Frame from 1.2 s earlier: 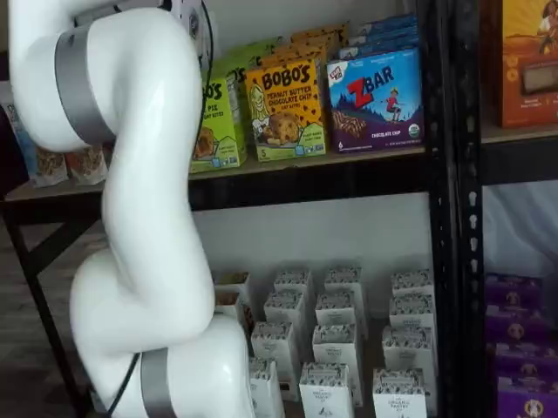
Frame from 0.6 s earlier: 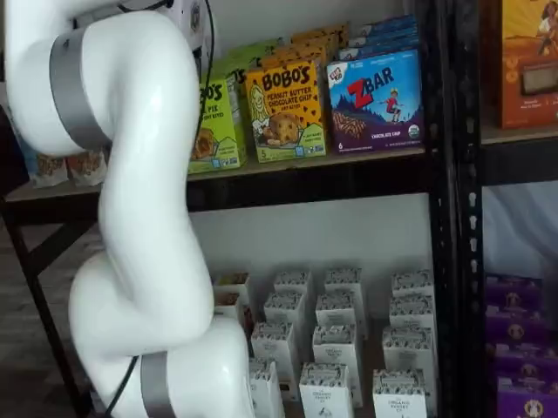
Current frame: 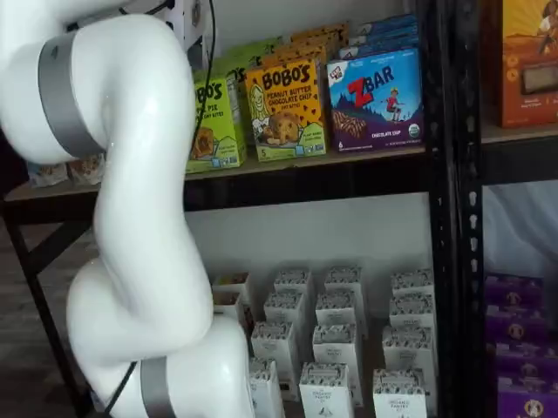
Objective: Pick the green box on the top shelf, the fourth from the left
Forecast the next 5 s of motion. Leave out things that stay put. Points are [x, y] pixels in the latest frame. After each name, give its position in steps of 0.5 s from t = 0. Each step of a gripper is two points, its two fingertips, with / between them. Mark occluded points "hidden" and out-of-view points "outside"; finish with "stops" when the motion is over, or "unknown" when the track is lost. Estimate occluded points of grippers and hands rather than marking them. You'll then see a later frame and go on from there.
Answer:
robot gripper: [178, 96]/[198, 70] [184, 97]/[204, 71] [190, 98]/[209, 73] [193, 101]/[213, 76] [194, 105]/[213, 80] [194, 110]/[211, 87] [194, 115]/[209, 94] [194, 115]/[207, 97] [194, 114]/[205, 99] stops

